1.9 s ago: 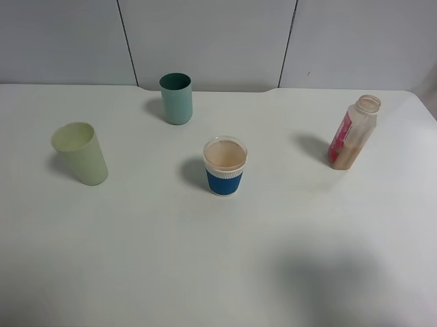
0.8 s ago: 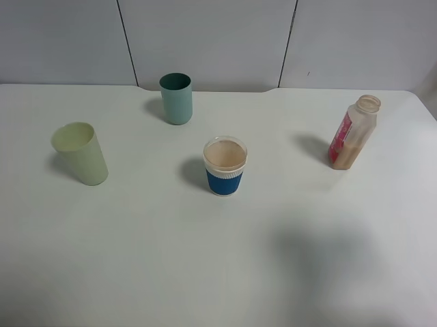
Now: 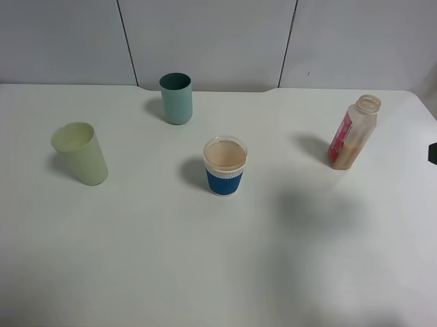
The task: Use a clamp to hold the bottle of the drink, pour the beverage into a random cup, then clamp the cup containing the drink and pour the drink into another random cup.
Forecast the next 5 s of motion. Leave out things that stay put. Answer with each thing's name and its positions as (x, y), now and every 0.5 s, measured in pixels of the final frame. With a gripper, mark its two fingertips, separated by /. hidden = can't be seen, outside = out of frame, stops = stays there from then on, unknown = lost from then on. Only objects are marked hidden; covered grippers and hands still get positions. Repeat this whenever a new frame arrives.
black robot gripper: outside (402, 146)/(430, 142) (389, 144)/(418, 145) (375, 152)/(403, 150) (357, 159)/(383, 156) (347, 162)/(374, 159) (340, 174)/(395, 161) (336, 183)/(390, 170) (335, 183)/(388, 170) (335, 170)/(386, 161) (324, 164)/(373, 155)

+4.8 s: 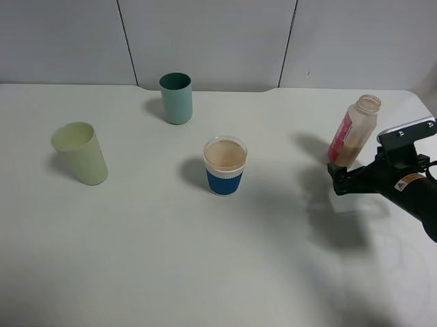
clear drink bottle with pink label: (354, 133) (354, 133) (354, 133) (354, 133) (353, 133) (349, 132) (340, 130) (331, 129) (331, 121) (332, 105) (333, 89)
black robot gripper: (328, 164)/(378, 155) (314, 163)/(363, 155) (316, 159)/(365, 153) (314, 149)/(363, 147) (309, 145)/(361, 143) (304, 147)/(357, 142) (306, 146)/(350, 140) (312, 144)/(345, 138) (311, 138)/(345, 133) (308, 124)/(343, 121) (306, 110)/(341, 108)

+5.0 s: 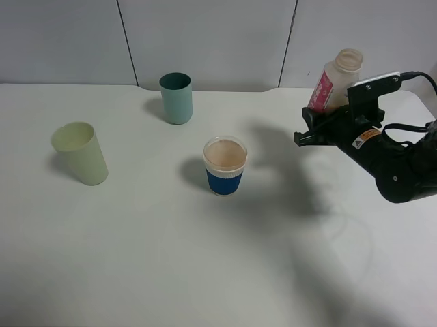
clear drink bottle with pink label: (333, 89) (327, 75) (309, 68) (297, 74) (288, 83) (280, 86) (272, 88) (264, 97) (259, 111) (259, 118) (256, 121)
black robot gripper: (306, 110)/(341, 108) (299, 97)/(335, 96) (285, 97)/(320, 87) (279, 106)/(313, 91) (276, 116)/(308, 96) (273, 117)/(301, 95) (269, 118)/(294, 91) (266, 124)/(286, 95) (266, 135)/(282, 104) (269, 140)/(281, 107) (270, 141)/(279, 106)

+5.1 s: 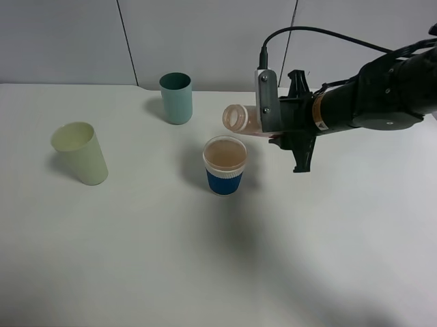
clear drink bottle with pink label: (256, 121) (259, 125) (253, 131) (255, 118) (256, 105) (256, 97) (254, 105) (251, 108) (249, 110) stops
black robot gripper: (270, 141)/(279, 106) (275, 142)/(281, 107) (270, 147)/(274, 110) (274, 134)/(277, 98) (278, 122)/(280, 86) (277, 115)/(280, 80) (274, 125)/(280, 90) (272, 128)/(277, 93) (273, 131)/(277, 94) (271, 132)/(276, 96) (269, 133)/(276, 97)

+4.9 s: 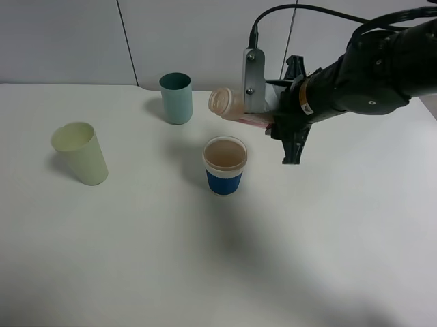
clear drink bottle with pink label: (244, 109) (253, 112) (262, 116) (271, 119) (269, 124) (266, 129) (265, 125) (264, 119) (262, 120) (259, 123) (259, 125)
black robot gripper: (266, 132)/(274, 97) (276, 134)/(282, 99) (285, 137)/(290, 101) (294, 139)/(298, 103) (292, 143)/(295, 107) (290, 146)/(292, 111) (289, 142)/(291, 106) (289, 136)/(289, 100) (288, 134)/(287, 99) (287, 136)/(283, 101) (288, 136)/(281, 102)

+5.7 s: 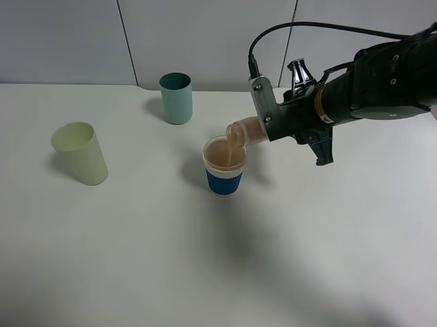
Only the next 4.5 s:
black robot gripper: (290, 136)/(279, 104) (291, 136)/(281, 104) (290, 128)/(279, 97) (291, 128)/(279, 96) stops

